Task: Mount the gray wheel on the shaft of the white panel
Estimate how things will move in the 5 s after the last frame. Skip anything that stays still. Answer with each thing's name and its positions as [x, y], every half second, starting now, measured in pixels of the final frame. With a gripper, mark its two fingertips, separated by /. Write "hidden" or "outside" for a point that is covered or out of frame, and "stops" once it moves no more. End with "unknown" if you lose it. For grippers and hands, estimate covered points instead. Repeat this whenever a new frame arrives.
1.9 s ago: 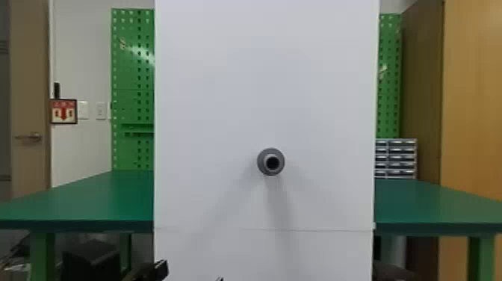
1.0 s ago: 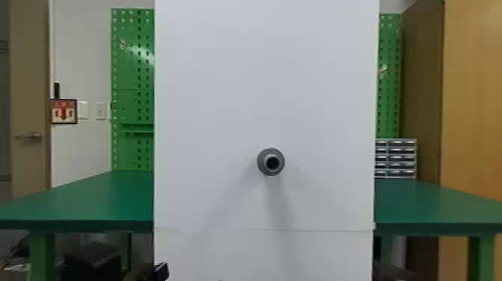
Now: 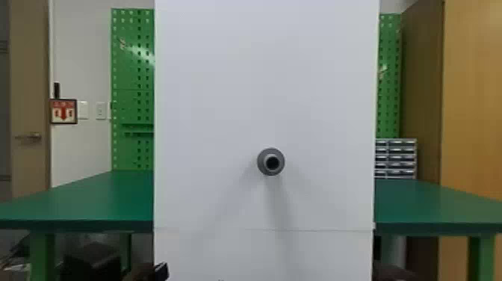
gray five-spoke wheel: hidden [278, 280] [273, 277] [277, 237] [278, 210] [278, 185] [276, 168] [273, 162] stops
robot's left gripper: [180, 249]/[225, 262] [181, 249]/[227, 262] [182, 250]/[227, 263] [187, 250]/[232, 264] [191, 251]/[236, 265] [198, 251]/[243, 266] [202, 249]/[247, 265] stops
robot's right gripper: outside outside [330, 257]/[335, 258] [335, 223]/[341, 224] [336, 201]/[342, 202] [337, 176]/[343, 177] [331, 162]/[337, 163] stops

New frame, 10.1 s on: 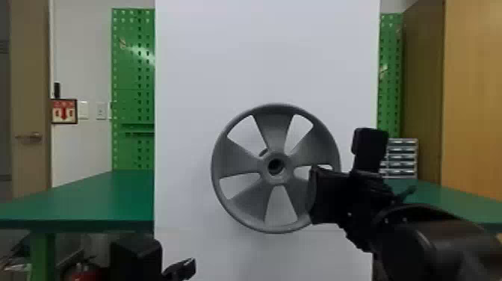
robot's right gripper: [324, 166]/[329, 167] [325, 166]/[330, 167] [320, 165]/[325, 166] [326, 162]/[330, 163] [327, 161]/[331, 162] [323, 162]/[327, 163] [324, 165]/[328, 166] [323, 168]/[327, 169] [313, 164]/[334, 171] [305, 162]/[344, 174] [305, 163]/[347, 175]

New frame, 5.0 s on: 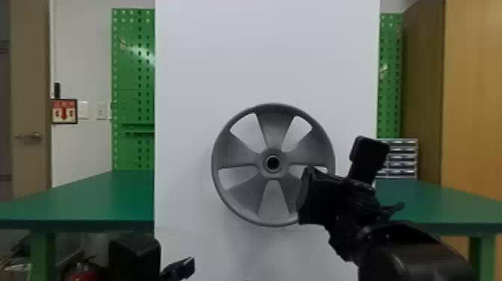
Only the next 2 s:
robot's right gripper: [305, 163]/[347, 175] [295, 185]/[339, 194] [301, 228]/[347, 236] outside outside

